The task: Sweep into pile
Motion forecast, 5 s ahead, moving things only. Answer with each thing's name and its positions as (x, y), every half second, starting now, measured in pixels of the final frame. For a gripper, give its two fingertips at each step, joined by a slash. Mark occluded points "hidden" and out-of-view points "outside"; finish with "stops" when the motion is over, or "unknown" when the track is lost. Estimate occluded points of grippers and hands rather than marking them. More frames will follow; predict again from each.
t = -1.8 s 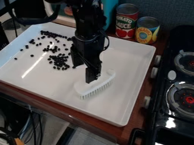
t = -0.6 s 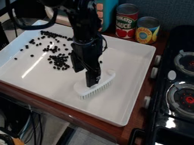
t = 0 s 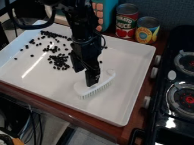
white scrub brush: (95, 84) (95, 84) (95, 84) (95, 82) (94, 78) (85, 70) (72, 63) (60, 59) (49, 55) (40, 53) (43, 50)
black beans: (57, 50) (57, 50) (57, 50) (57, 50) (57, 50) (57, 49) (56, 48) (53, 47) (51, 46) (49, 45) (47, 45)
black robot gripper: (79, 71)/(92, 85) (79, 74)/(91, 88) (80, 77)/(93, 92) (81, 76)/(93, 90) (82, 73)/(93, 87) (73, 67)/(85, 78) (59, 62)/(72, 71) (48, 58)/(62, 66) (38, 54)/(54, 60) (30, 53)/(45, 58) (32, 49)/(49, 55)

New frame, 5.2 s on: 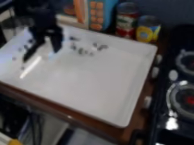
white scrub brush: (49, 47) (81, 49) (104, 53) (109, 54) (92, 50) (76, 47) (61, 43) (45, 42) (42, 42) (44, 49) (56, 59)
black beans: (47, 45) (47, 45) (47, 45) (47, 45) (46, 45) (43, 44) (40, 43) (36, 43) stops
black robot gripper: (40, 45)/(57, 51) (69, 48)/(87, 54) (93, 55)/(111, 59) (99, 56)/(117, 59) (82, 52)/(100, 54) (66, 48)/(83, 51) (50, 43)/(67, 46) (34, 43)/(51, 44) (32, 44)/(49, 45) (34, 51)/(53, 51) (45, 62)/(66, 62)

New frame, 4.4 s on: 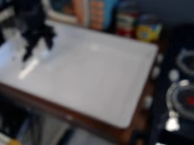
white scrub brush: (42, 47) (54, 57) (66, 68) (67, 69) (37, 75) (21, 92) (17, 71) (19, 71) (27, 61) (25, 66) (23, 67)
black robot gripper: (32, 48)/(50, 49) (43, 60)/(64, 60) (54, 71)/(77, 71) (57, 75)/(79, 66) (34, 87)/(48, 68) (19, 107)/(28, 85) (18, 82)/(22, 61) (20, 81)/(25, 63) (27, 71)/(32, 55) (22, 74)/(29, 58) (19, 74)/(26, 59)

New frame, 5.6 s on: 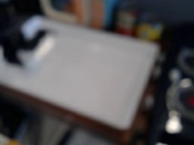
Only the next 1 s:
white scrub brush: (23, 56) (32, 49) (42, 40)
black beans: (36, 40) (39, 36) (42, 33)
black robot gripper: (21, 65)/(28, 49) (31, 57)/(37, 41) (40, 48)/(45, 33)

